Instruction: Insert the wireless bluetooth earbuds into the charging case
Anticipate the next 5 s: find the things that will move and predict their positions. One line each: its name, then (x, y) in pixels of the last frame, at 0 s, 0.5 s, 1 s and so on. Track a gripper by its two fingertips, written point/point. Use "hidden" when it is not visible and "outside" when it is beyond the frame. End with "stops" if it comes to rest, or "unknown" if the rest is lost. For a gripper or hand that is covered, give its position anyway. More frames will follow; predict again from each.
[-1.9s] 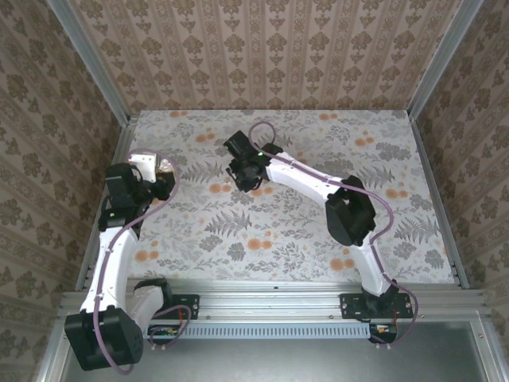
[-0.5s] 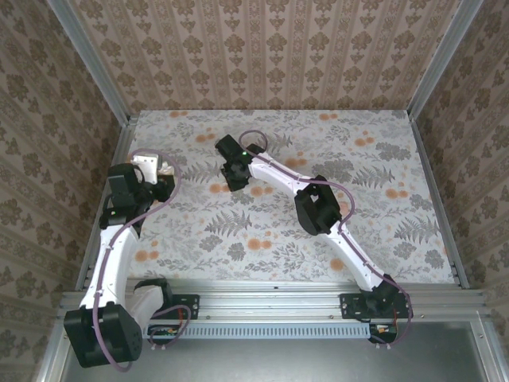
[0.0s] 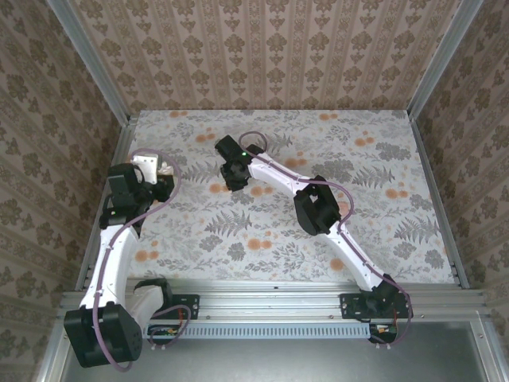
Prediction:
white round charging case: (165, 169) (165, 169) (188, 175) (225, 185) (251, 188) (256, 186) (257, 185) (257, 186) (258, 189) (258, 193) (257, 197)
white earbud: hidden hidden hidden hidden (279, 169) (270, 170) (265, 176) (264, 179) (264, 183) (261, 189) (259, 194)
robot's left gripper: (166, 176)/(170, 177) (165, 177)/(169, 177) (177, 177)/(181, 177) (227, 191)/(230, 193) (252, 192)/(254, 195) (255, 191)/(257, 194) (256, 190)/(257, 193) (257, 191)/(258, 194) (257, 192)/(258, 196) (257, 198)/(257, 201) (256, 201)/(257, 205)
robot's right gripper: (228, 181)/(230, 185) (228, 181)/(229, 184) (245, 181)/(246, 184) (278, 173)/(280, 177) (290, 166)/(293, 169) (273, 166)/(277, 168) (266, 175)/(270, 173) (264, 179)/(267, 176) (265, 183)/(268, 180) (263, 191)/(266, 187) (261, 197)/(263, 193)

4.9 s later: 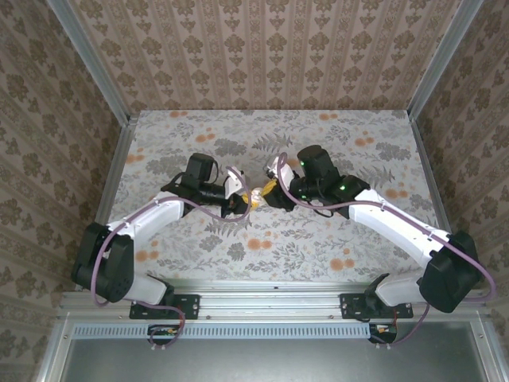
robot's right gripper: (261, 196)/(263, 192) (261, 200)/(263, 196) (261, 201)/(263, 197) (261, 201)/(263, 198) (260, 203)/(262, 199) (259, 203)/(261, 200) (260, 202)/(261, 199) (260, 202)/(261, 199) (259, 201)/(261, 196) (260, 196)/(264, 188) (274, 191)/(282, 183)

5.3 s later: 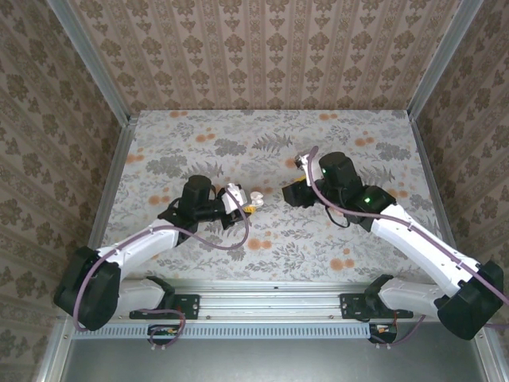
white round charging case: (256, 199) (252, 198) (249, 198) (246, 195) (244, 193) (243, 192) (245, 194) (246, 196) (253, 192) (262, 185) (263, 181)
white earbud: (257, 201) (253, 200) (250, 200) (248, 197) (245, 195) (245, 195) (246, 197) (248, 198) (255, 195) (264, 187) (265, 184)
white earbud: hidden hidden (308, 189) (308, 189) (308, 189) (307, 189) (306, 187) (304, 186) (295, 184) (282, 182) (272, 179)
robot's left gripper: (252, 204)/(254, 208) (249, 202)/(250, 206) (246, 202)/(248, 206) (243, 200)/(246, 203) (241, 197)/(243, 200) (240, 196)/(242, 200) (240, 196)/(242, 200) (241, 199)/(243, 203) (251, 195)/(253, 199) (259, 190)/(262, 193) (261, 186)/(264, 189)
robot's right gripper: (284, 189)/(295, 182) (307, 188)/(317, 190) (310, 182)/(320, 188) (307, 183)/(316, 188) (304, 185)/(313, 190) (305, 187)/(312, 191) (308, 189)/(312, 191) (308, 187)/(312, 190) (295, 185)/(300, 187) (285, 177)/(289, 178) (274, 177)/(279, 177)

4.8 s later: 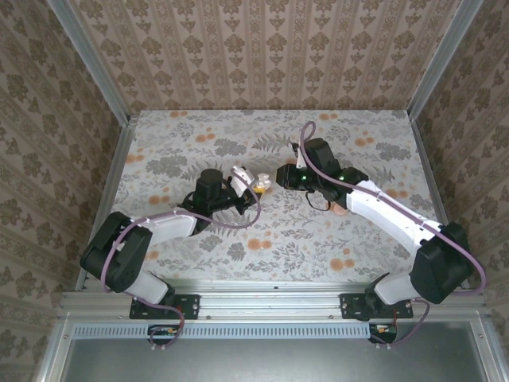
white earbud: (274, 179) (268, 179) (265, 177) (263, 175) (262, 173) (261, 173) (260, 173) (259, 173) (258, 173) (260, 175) (266, 182)
robot's right gripper: (278, 176)/(282, 177) (269, 177)/(274, 177) (268, 178)/(273, 178) (267, 170)/(272, 170) (266, 170)/(271, 169) (268, 171)/(273, 170) (267, 172)/(272, 171) (263, 176)/(270, 174) (260, 175)/(271, 172) (271, 163)/(282, 160) (285, 178)/(299, 170)

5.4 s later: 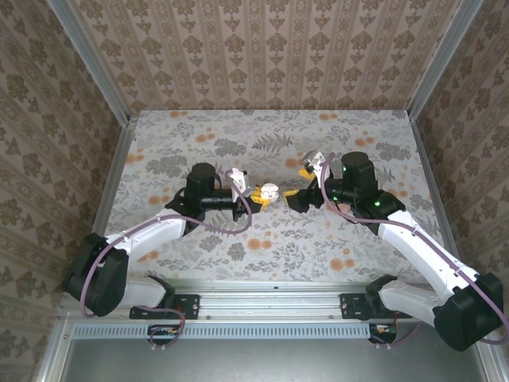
white round charging case: (270, 192) (269, 195) (269, 195) (269, 196) (269, 197) (268, 198) (268, 199) (268, 199) (268, 200) (272, 203) (279, 207)
robot's left gripper: (268, 197)/(269, 201) (267, 200)/(268, 204) (267, 200)/(268, 204) (267, 201)/(268, 205) (267, 201)/(268, 205) (267, 201)/(268, 205) (267, 200)/(267, 204) (266, 201)/(267, 205) (266, 201)/(267, 205) (252, 180)/(261, 205) (199, 165)/(224, 175)
robot's right gripper: (284, 193)/(299, 173) (281, 212)/(289, 187) (274, 216)/(277, 193) (270, 215)/(271, 193) (273, 213)/(273, 191) (276, 211)/(277, 190) (273, 210)/(273, 196) (271, 207)/(271, 197) (271, 204)/(271, 199) (277, 205)/(277, 201) (282, 211)/(283, 208)

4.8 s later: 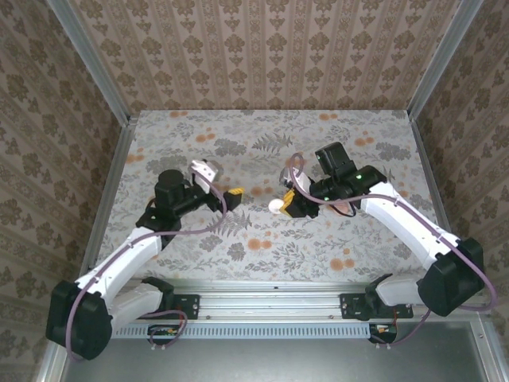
white round charging case: (277, 206) (283, 208) (297, 210) (307, 210) stops
robot's left gripper: (222, 168)/(242, 188) (189, 172)/(215, 176) (193, 174)/(218, 176) (198, 175)/(222, 176) (202, 171)/(225, 173) (199, 167)/(223, 170) (170, 163)/(198, 164) (145, 210)/(174, 206) (145, 199)/(174, 195) (147, 184)/(174, 181) (148, 183)/(175, 181)
robot's right gripper: (282, 209)/(282, 205) (284, 210)/(286, 208) (300, 212)/(302, 212) (309, 210)/(312, 210) (311, 210)/(320, 211) (312, 204)/(323, 205) (319, 183)/(337, 181) (333, 192)/(361, 191) (333, 183)/(360, 179) (338, 178)/(364, 176) (338, 178)/(364, 176)

